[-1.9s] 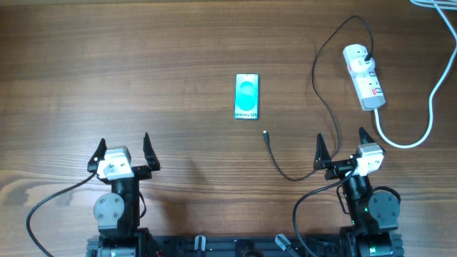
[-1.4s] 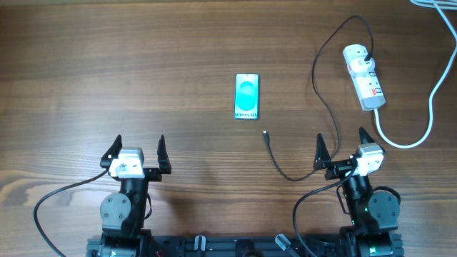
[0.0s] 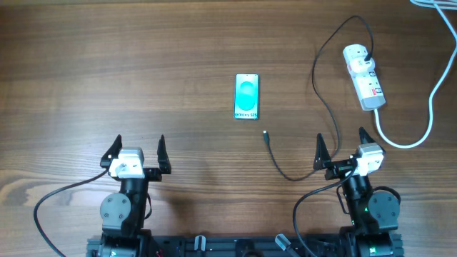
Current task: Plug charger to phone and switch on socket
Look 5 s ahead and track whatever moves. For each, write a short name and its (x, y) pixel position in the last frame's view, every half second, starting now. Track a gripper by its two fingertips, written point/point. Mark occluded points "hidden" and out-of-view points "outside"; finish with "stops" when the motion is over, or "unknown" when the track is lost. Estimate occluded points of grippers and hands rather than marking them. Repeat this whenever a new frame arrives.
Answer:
robot's left gripper: (122, 136)/(161, 136) (171, 137)/(201, 160) (181, 150)/(206, 192) (140, 148)/(162, 193) (159, 98)/(179, 130) (195, 87)/(209, 105) (199, 89)/(235, 84) (189, 100)/(226, 94) (199, 74)/(237, 69) (224, 76)/(262, 74) (232, 75)/(269, 75)

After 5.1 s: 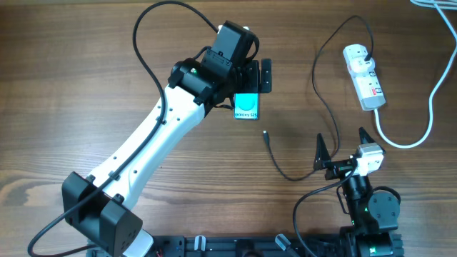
phone with turquoise screen: (246, 96) (246, 96) (246, 96) (246, 96) (246, 96) (246, 96) (246, 96) (246, 96) (246, 96) (243, 100) (241, 110)
robot's left gripper: (232, 75)/(269, 75) (234, 91)/(268, 88) (227, 107)/(259, 103) (223, 95)/(255, 88) (231, 79)/(263, 76) (232, 84)/(263, 83) (233, 91)/(264, 90) (233, 95)/(263, 96) (233, 96)/(260, 97) (234, 99)/(255, 100) (231, 114)/(253, 116)

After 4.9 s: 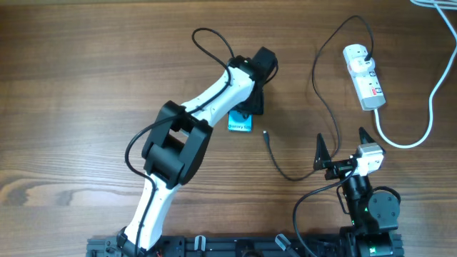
robot's left gripper: (231, 110)/(253, 112) (229, 115)/(259, 119) (230, 113)/(259, 116) (227, 112)/(256, 113) stops

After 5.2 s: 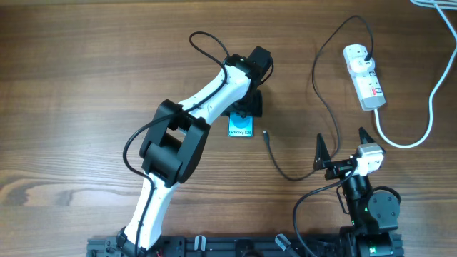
phone with turquoise screen: (241, 114) (241, 114) (241, 114) (244, 114) (247, 109) (251, 95) (235, 69) (224, 60) (228, 60) (232, 61) (233, 60)
robot's left gripper: (232, 114)/(254, 115) (233, 114)/(253, 115) (234, 114)/(253, 115) (235, 117)/(255, 118) (239, 113)/(260, 111) (246, 100)/(261, 88) (234, 76)/(239, 57) (223, 68)/(224, 47) (218, 66)/(219, 44) (231, 70)/(234, 48) (231, 69)/(234, 47)
robot's right gripper: (320, 135)/(359, 129) (320, 135)/(359, 129) (320, 135)/(359, 129) (320, 135)/(359, 129) (320, 135)/(359, 129) (320, 135)/(359, 129) (306, 143)/(312, 143) (324, 147)/(303, 146) (311, 157)/(317, 151) (317, 129)/(349, 140) (307, 115)/(344, 120)

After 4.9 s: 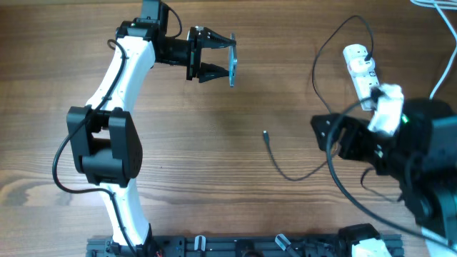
robot's right gripper: (313, 119)/(348, 125) (244, 94)/(287, 91) (212, 69)/(257, 70) (215, 72)/(258, 74) (217, 69)/(250, 72) (223, 62)/(255, 65) (221, 64)/(248, 66) (225, 65)/(244, 66) (227, 64)/(241, 65) stops

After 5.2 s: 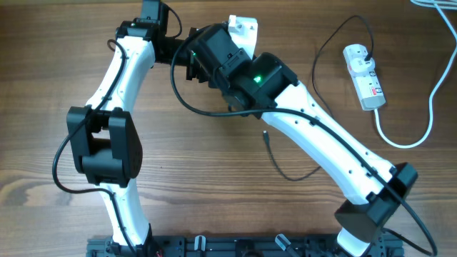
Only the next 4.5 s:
robot's left gripper: (231, 69)/(234, 46) (231, 69)/(234, 46) (231, 69)/(233, 46) (231, 70)/(233, 45) (227, 67)/(229, 42) (227, 67)/(229, 42) (227, 66)/(229, 41) (227, 64)/(228, 39) (227, 62)/(227, 41) (227, 60)/(228, 43)
robot's right gripper: (229, 62)/(239, 63) (228, 62)/(236, 63) (231, 62)/(233, 62) (232, 62)/(233, 62) (236, 59)/(237, 60) (235, 60)/(235, 61) (236, 64)/(236, 65) (232, 65)/(232, 66) (229, 61)/(229, 62) (233, 63)/(234, 64)

